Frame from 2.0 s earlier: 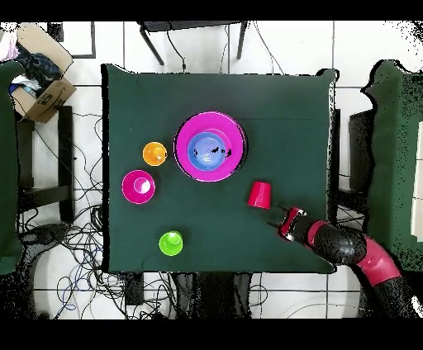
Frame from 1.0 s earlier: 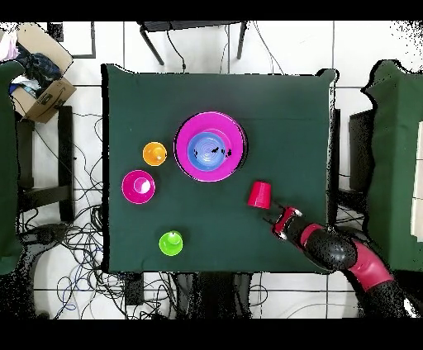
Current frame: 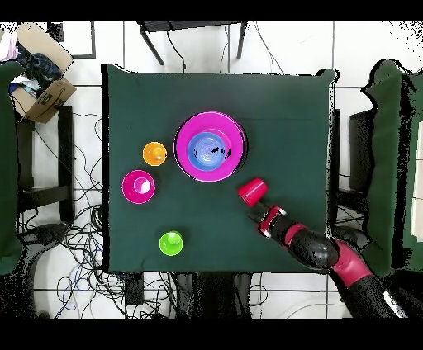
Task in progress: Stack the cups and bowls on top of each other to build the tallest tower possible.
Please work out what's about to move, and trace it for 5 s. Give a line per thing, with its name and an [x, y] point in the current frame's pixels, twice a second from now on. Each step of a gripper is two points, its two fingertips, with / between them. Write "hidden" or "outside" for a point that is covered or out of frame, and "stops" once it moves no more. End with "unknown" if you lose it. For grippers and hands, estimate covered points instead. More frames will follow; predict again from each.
red cup: [252, 192] [251, 188] [250, 186] [250, 185] [248, 179] [247, 169] [247, 167] [247, 168] [249, 172] [257, 178] [267, 183]
gripper: [249, 214]/[256, 204] [243, 210]/[250, 201] [244, 207]/[252, 197] [244, 206]/[251, 197] [245, 199]/[252, 189] [247, 185]/[255, 176] [250, 168]/[258, 158] [243, 154]/[251, 145] [247, 150]/[255, 139] [261, 159]/[270, 149] [264, 186]/[273, 177]

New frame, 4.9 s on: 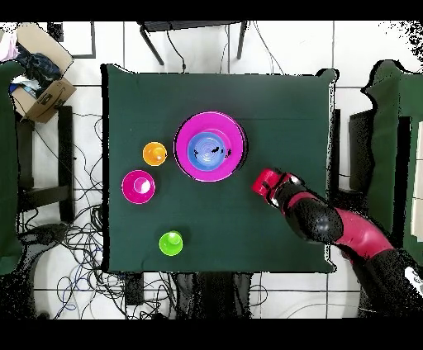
red cup: [266, 182] [274, 187] [273, 186] [270, 185] [266, 184] stops
gripper: [264, 178]/[272, 168] [273, 202]/[282, 194] [290, 212]/[300, 204] [296, 212]/[306, 204] [300, 205]/[310, 197] [291, 204]/[301, 197] [272, 212]/[281, 205] [259, 218]/[267, 212] [250, 218]/[258, 213] [248, 217]/[256, 212] [253, 211]/[262, 206]

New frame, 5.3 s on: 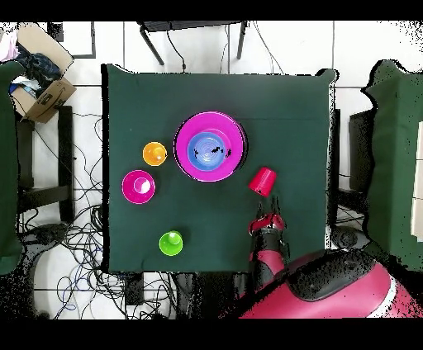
red cup: [263, 182] [263, 182] [263, 182] [262, 182] [258, 177] [256, 168] [255, 161] [252, 158] [251, 157] [250, 155] [252, 148]
gripper: [260, 202]/[269, 198] [262, 194]/[271, 190] [262, 187]/[271, 183] [260, 183]/[271, 179] [259, 175]/[269, 172] [259, 166]/[270, 163] [256, 159]/[267, 155] [258, 158]/[258, 158] [253, 157]/[253, 157] [252, 155]/[252, 155] [255, 142]/[255, 142]

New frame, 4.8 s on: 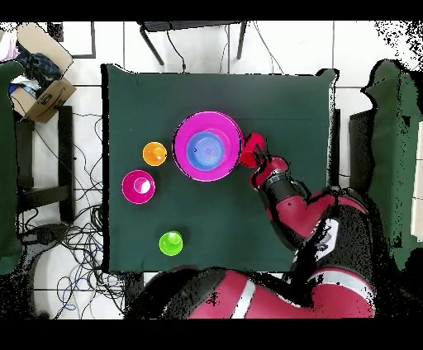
red cup: [252, 151] [252, 145] [256, 147] [252, 163] hidden hidden hidden hidden hidden hidden hidden
gripper: [254, 148]/[254, 148] [254, 141]/[254, 141] [260, 142]/[260, 142] [255, 158]/[255, 158] [267, 164]/[267, 164] [274, 170]/[274, 170] [263, 172]/[263, 172] [263, 190]/[263, 190] [273, 201]/[273, 201] [275, 204]/[275, 204] [258, 201]/[258, 201]

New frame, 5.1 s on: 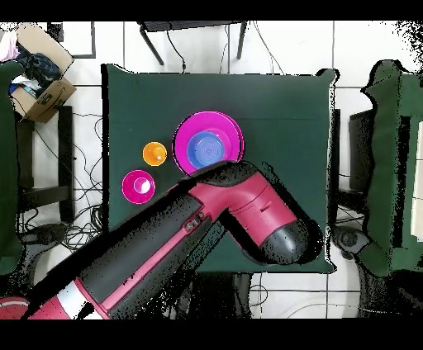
red cup: hidden hidden hidden hidden [199, 178] [200, 171] [206, 170] [209, 169] [212, 172] [209, 171] [201, 166]
large magenta bowl: [207, 146] [207, 146] [207, 146] [207, 145] [206, 137] [205, 132] [205, 131] [211, 146] stops
blue bowl: [205, 151] [205, 151] [205, 151] [205, 150] [204, 142] hidden hidden hidden hidden hidden hidden
gripper: [255, 201]/[255, 201] [240, 201]/[240, 201] [226, 197]/[226, 197] [215, 180]/[215, 180] [207, 167]/[207, 167] [207, 157]/[207, 157] [213, 156]/[213, 156] [218, 157]/[218, 157] [221, 159]/[221, 159] [219, 158]/[219, 158] [210, 153]/[210, 153]

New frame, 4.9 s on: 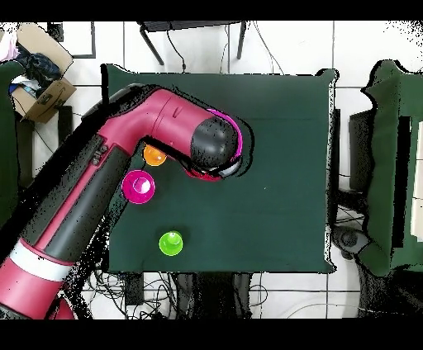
red cup: [202, 166] [194, 158] [200, 152] [198, 146] [195, 144] [194, 144] [195, 146] [196, 151] hidden [197, 151] [197, 151]
gripper: [209, 153]/[209, 153] [202, 144]/[202, 144] [206, 139]/[206, 139] [204, 134]/[204, 134] [201, 133]/[201, 133] [198, 134]/[202, 130] [195, 137]/[205, 126] [193, 137]/[203, 127] [167, 150]/[177, 138] [132, 163]/[141, 149] [151, 158]/[161, 146]

